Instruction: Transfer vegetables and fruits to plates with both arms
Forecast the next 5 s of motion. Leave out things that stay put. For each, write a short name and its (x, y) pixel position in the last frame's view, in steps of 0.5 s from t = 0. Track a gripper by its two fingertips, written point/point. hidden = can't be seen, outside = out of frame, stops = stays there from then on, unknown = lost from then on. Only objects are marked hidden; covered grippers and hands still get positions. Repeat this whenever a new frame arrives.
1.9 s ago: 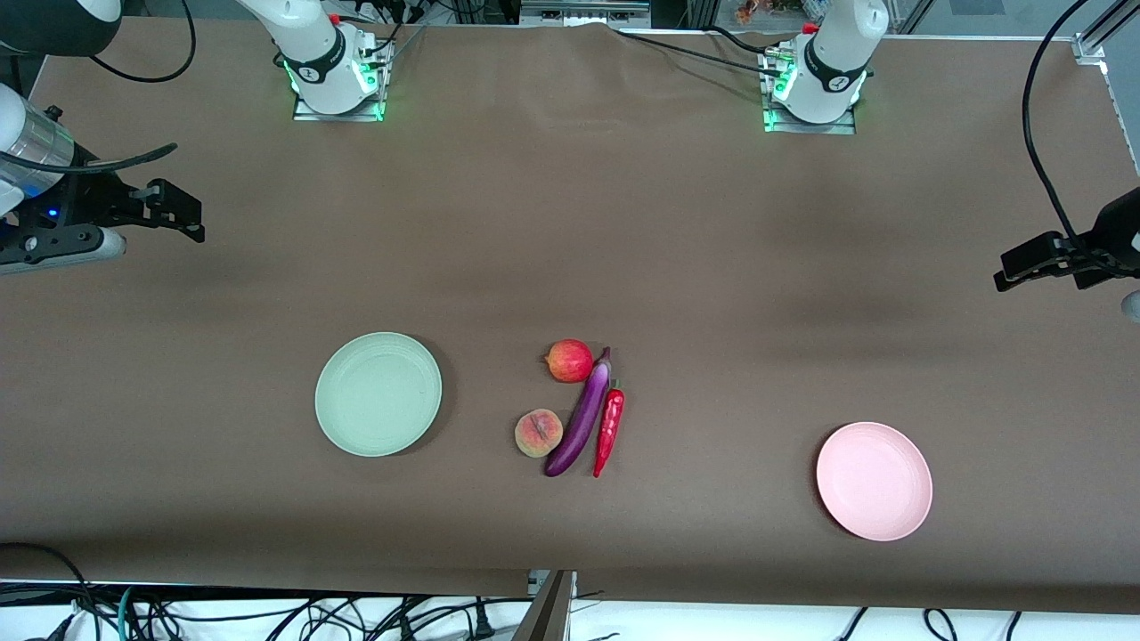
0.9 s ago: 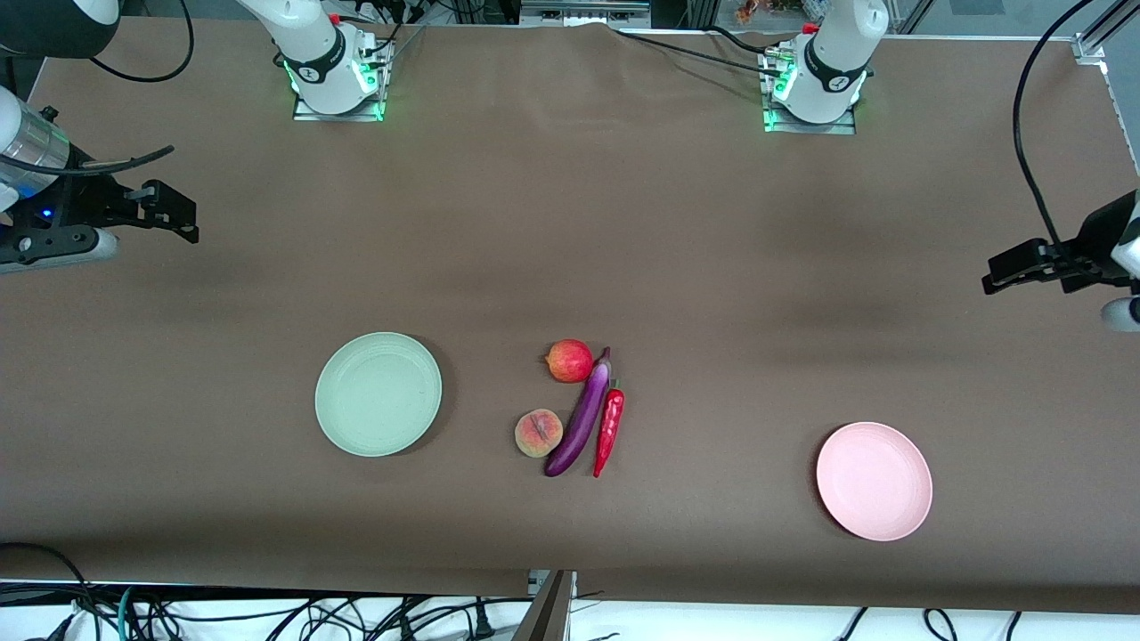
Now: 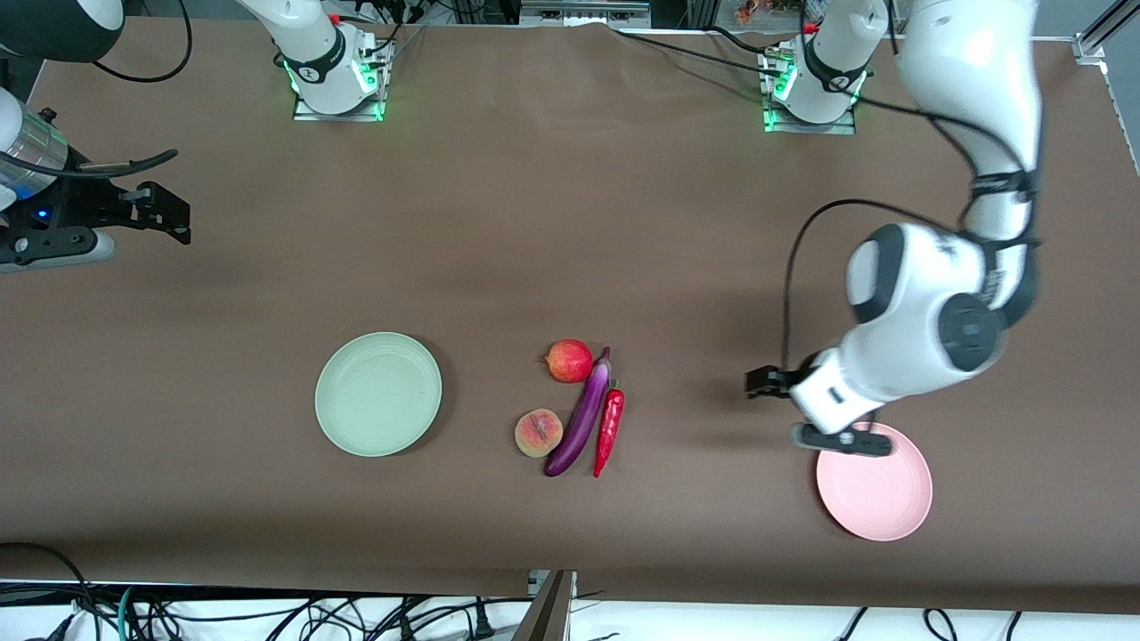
red chili pepper: (609, 427) (609, 427) (609, 427) (609, 427) (609, 427) (608, 429) (628, 445) (653, 464) (679, 484) (772, 486) (878, 484)
robot's left gripper: (745, 395)/(799, 404) (644, 386)/(693, 397) (610, 399)/(657, 409) (602, 402)/(649, 414) (593, 399)/(639, 409) (606, 414)/(653, 422) (605, 414)/(652, 422) (617, 420)/(638, 424) (661, 449)/(678, 452) (806, 458)/(823, 465) (879, 452)/(896, 458)
robot's right gripper: (109, 247)/(184, 239) (109, 248)/(184, 240) (109, 249)/(184, 240) (110, 249)/(185, 240) (109, 249)/(184, 240) (109, 249)/(184, 240) (110, 249)/(184, 240) (110, 250)/(185, 241) (125, 255)/(197, 246) (161, 279)/(227, 269) (277, 319)/(335, 312)

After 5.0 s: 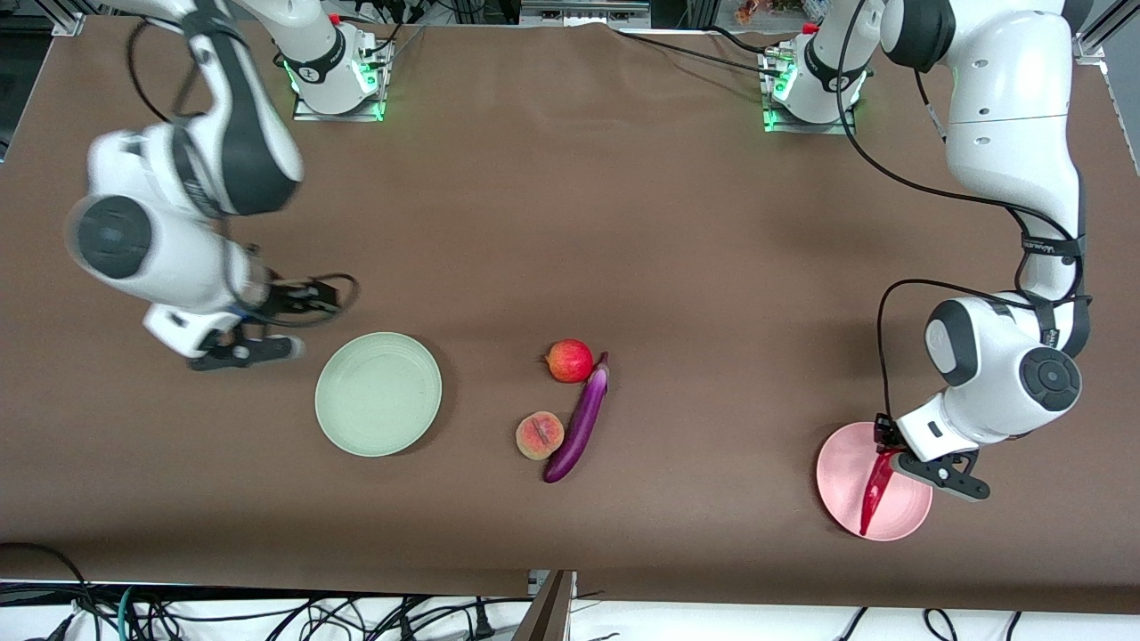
red chili pepper: (878, 484) (867, 469) stops
purple eggplant: (581, 424) (581, 424) (581, 424) (581, 424) (581, 424) (581, 424) (581, 424) (581, 424) (601, 437) (724, 478) (851, 489)
red pomegranate: (568, 361) (568, 361) (568, 362) (564, 364) (560, 366) (526, 372) (431, 388) (370, 399) (351, 376) (342, 388) (336, 395)
robot's left gripper: (879, 452)/(896, 458) (870, 438)/(886, 445) (851, 427)/(889, 443) (828, 424)/(875, 447) (774, 417)/(820, 438) (709, 404)/(755, 424) (624, 391)/(670, 409) (581, 385)/(626, 401) (579, 389)/(610, 400) (709, 448)/(728, 454) (889, 461)/(908, 472)
robot's right gripper: (273, 319)/(332, 311) (450, 298)/(499, 315) (534, 317)/(576, 338) (547, 340)/(587, 359) (556, 346)/(590, 361) (522, 353)/(558, 369) (395, 371)/(437, 378) (381, 373)/(427, 387) (467, 396)/(505, 421) (500, 417)/(530, 445) (512, 419)/(539, 447)

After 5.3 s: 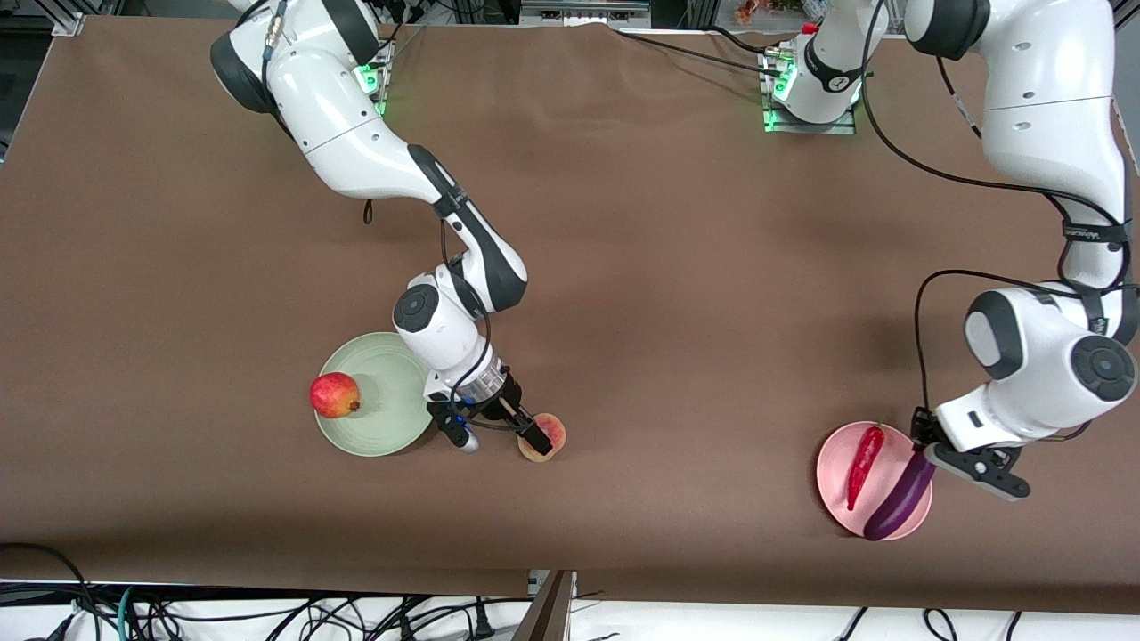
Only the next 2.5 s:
purple eggplant: (908, 483) (906, 467) (891, 462) stops
peach: (541, 438) (523, 435) (470, 418) (405, 383) (387, 354) (389, 353)
robot's left gripper: (915, 451)/(934, 460) (910, 437)/(927, 444) (886, 428)/(920, 444) (874, 421)/(922, 445) (859, 405)/(913, 424) (941, 351)/(1007, 359)
robot's right gripper: (520, 423)/(546, 450) (519, 431)/(541, 452) (440, 417)/(469, 437) (369, 393)/(411, 408) (318, 376)/(367, 389) (204, 241)/(271, 242)

